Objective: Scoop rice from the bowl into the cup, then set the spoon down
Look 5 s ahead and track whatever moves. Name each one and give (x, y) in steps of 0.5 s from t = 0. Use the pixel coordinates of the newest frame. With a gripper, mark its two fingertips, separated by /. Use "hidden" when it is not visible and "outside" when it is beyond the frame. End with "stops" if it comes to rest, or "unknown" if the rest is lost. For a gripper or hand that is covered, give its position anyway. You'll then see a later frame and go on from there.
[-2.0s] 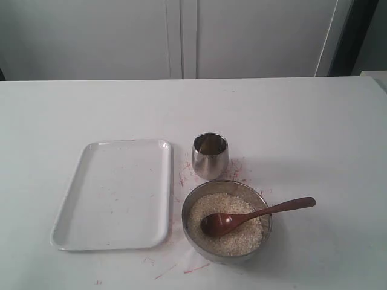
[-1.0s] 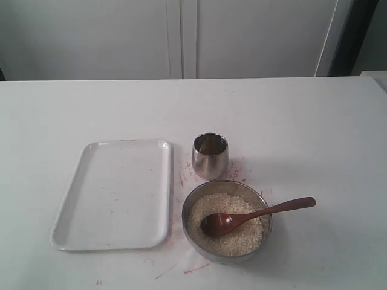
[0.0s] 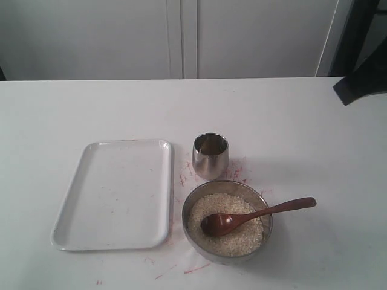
robot's right gripper: (375, 85)/(375, 85) (283, 149)/(283, 148) (291, 146)/(291, 146) (303, 165)/(303, 165) (302, 180)/(302, 180) (333, 203)/(333, 198) (320, 219)/(315, 184) (316, 225)/(300, 191) (300, 228)/(286, 197) (296, 227)/(284, 198) (301, 222)/(293, 198)

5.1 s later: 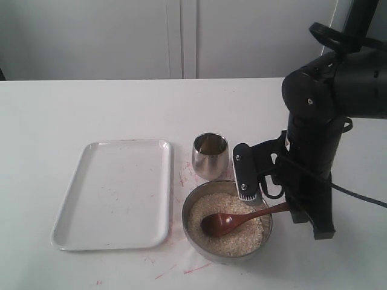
brown wooden spoon: (255, 216) (255, 216) (255, 216) (255, 216) (255, 217) (266, 199) (285, 166) (297, 136) (308, 117) (296, 192) hidden
robot's right gripper: (301, 222)/(293, 198) (294, 221)/(287, 199) (291, 219)/(285, 197) (288, 220)/(283, 198) (289, 217)/(286, 205) (298, 221)/(297, 210) (311, 189)/(322, 181) (321, 178)/(331, 166) (353, 123)/(359, 107) (329, 173)/(324, 159) (318, 181)/(314, 168)

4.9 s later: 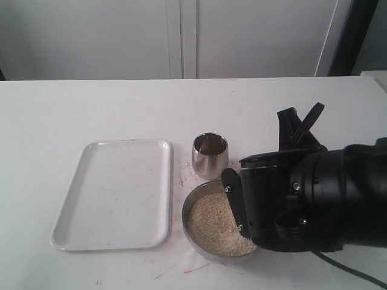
brown wooden spoon: hidden hidden hidden hidden hidden (254, 230) (267, 236) (279, 242) (272, 213) (263, 170) (259, 141)
steel bowl of rice: (227, 221) (227, 221) (227, 221) (224, 221) (218, 222) stops
robot's right gripper: (319, 179)/(314, 166) (307, 188)/(302, 175) (297, 189)/(293, 176) (294, 209)/(289, 196) (266, 232)/(264, 217) (280, 244)/(281, 230) (308, 265)/(312, 251) (315, 271)/(320, 258) (300, 238)/(306, 226) (286, 154)/(295, 148) (278, 153)/(284, 144)

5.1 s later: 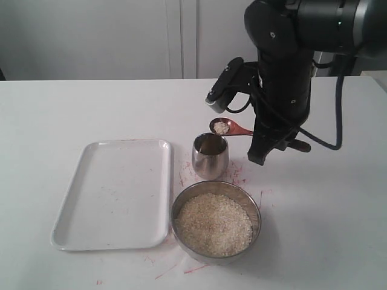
brown wooden spoon: (258, 135) (258, 133) (258, 131) (258, 129) (257, 123) (257, 117) (256, 113) (256, 110) (256, 108) (258, 103) (259, 97)
robot's right gripper: (279, 149)/(284, 140) (273, 149)/(277, 139) (276, 147)/(281, 137) (278, 140)/(281, 130) (277, 127)/(279, 117) (280, 122)/(281, 111) (278, 122)/(279, 111) (282, 115)/(281, 104) (283, 113)/(282, 102) (286, 104)/(285, 93) (289, 95)/(287, 84)

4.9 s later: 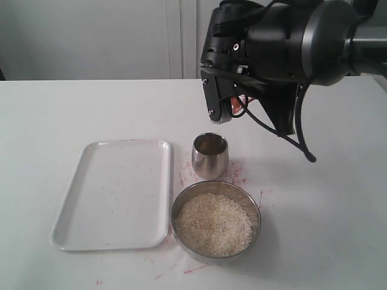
brown wooden spoon: (260, 97) (256, 99) (249, 101) (240, 117) (231, 92) (223, 136) (194, 140) hidden (115, 178) (118, 184) (119, 185)
robot's right gripper: (289, 95)/(287, 84) (281, 98)/(278, 88) (277, 102)/(276, 91) (258, 135)/(265, 125) (243, 120)/(256, 115) (242, 174)/(255, 169) (176, 158)/(189, 156) (105, 168)/(118, 166) (108, 196)/(119, 195) (115, 203)/(125, 202) (117, 200)/(128, 200)

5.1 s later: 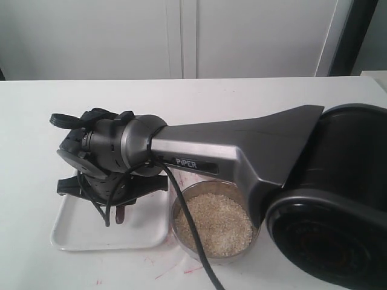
robot's right gripper: (117, 200)/(128, 200) (117, 201)/(128, 200) (110, 200)/(129, 197) (131, 172)/(132, 172) (215, 207)/(215, 206) (303, 203)/(303, 203) (326, 208)/(326, 208) (316, 180)/(316, 180) (360, 114)/(360, 114) outside outside

